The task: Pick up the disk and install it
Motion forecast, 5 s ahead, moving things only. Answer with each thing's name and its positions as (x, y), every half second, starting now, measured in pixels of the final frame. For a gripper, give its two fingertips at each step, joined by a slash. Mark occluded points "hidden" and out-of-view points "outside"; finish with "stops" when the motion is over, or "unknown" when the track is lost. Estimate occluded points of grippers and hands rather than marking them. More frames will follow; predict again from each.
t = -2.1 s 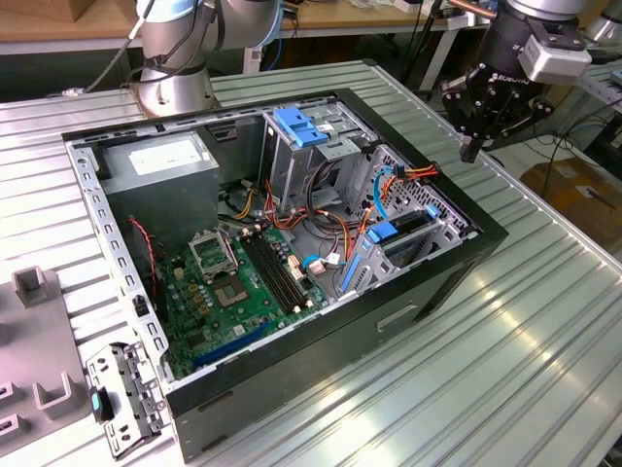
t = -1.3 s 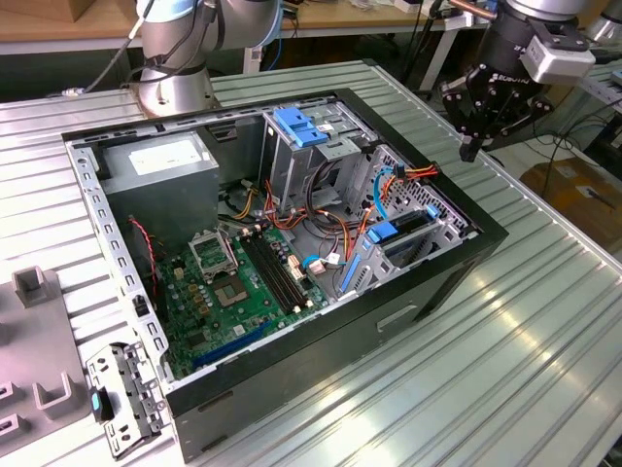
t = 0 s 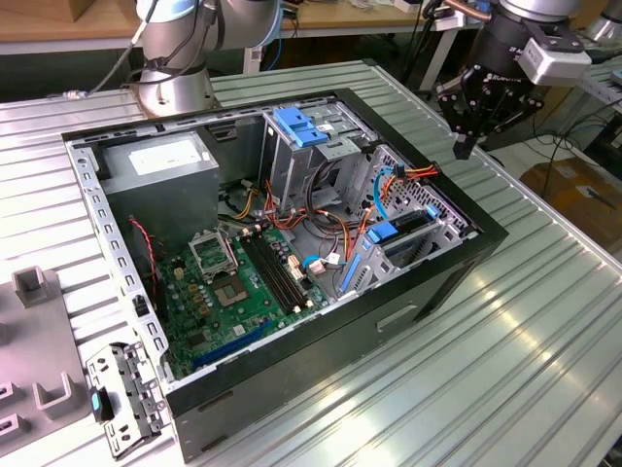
gripper: (459, 151)/(460, 151) (449, 149)/(449, 149) (444, 149)/(444, 149) (440, 155)/(441, 155) (434, 159)/(445, 159) (433, 161)/(444, 161) (432, 164)/(443, 164) (435, 164)/(444, 164) (438, 163)/(442, 163) (443, 158)/(447, 157) (441, 158)/(445, 158)

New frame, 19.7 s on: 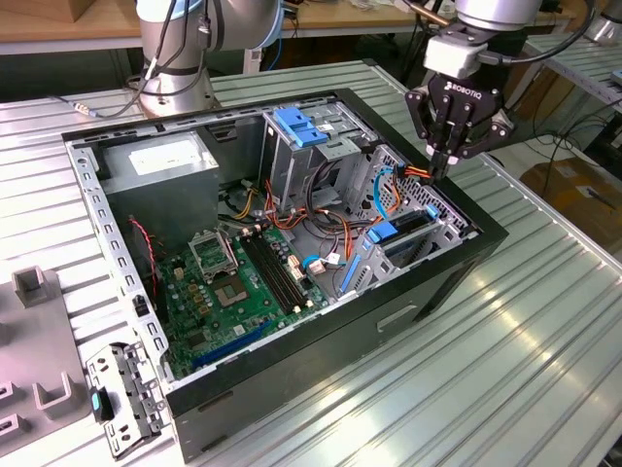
multicolored SATA power cable: (410, 175) (410, 175) (409, 175) (409, 175) (409, 175) (407, 176) (406, 177) (404, 178) (403, 177) (400, 175) (398, 174)
gripper: (436, 170)/(441, 172) (436, 171)/(440, 173) (435, 171)/(440, 173) (435, 170)/(439, 173) (433, 171)/(437, 173) (432, 172)/(436, 174) (426, 175)/(430, 177) (424, 175)/(428, 177) (422, 174)/(426, 177) (419, 170)/(422, 173) (416, 168)/(420, 170)

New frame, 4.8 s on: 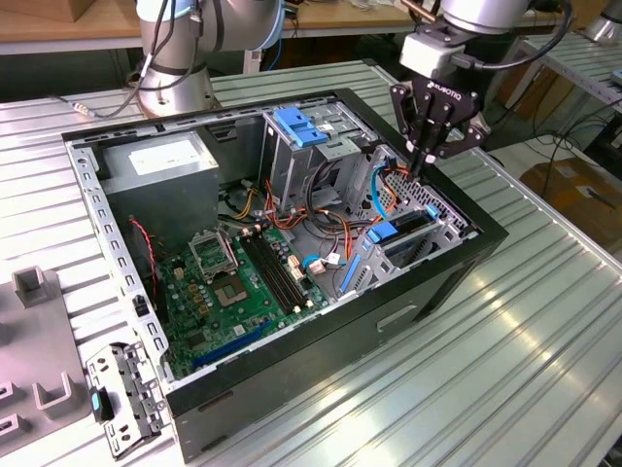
multicolored SATA power cable: (398, 173) (398, 174) (399, 176) (399, 177) (399, 179) (399, 181) (400, 185) (401, 188) stops
gripper: (416, 168)/(420, 170) (416, 170)/(420, 172) (416, 172)/(419, 175) (416, 175)/(420, 177) (415, 176)/(418, 179) (415, 178)/(418, 181) (421, 186)/(424, 188) (423, 192)/(426, 194) (421, 194)/(425, 197) stops

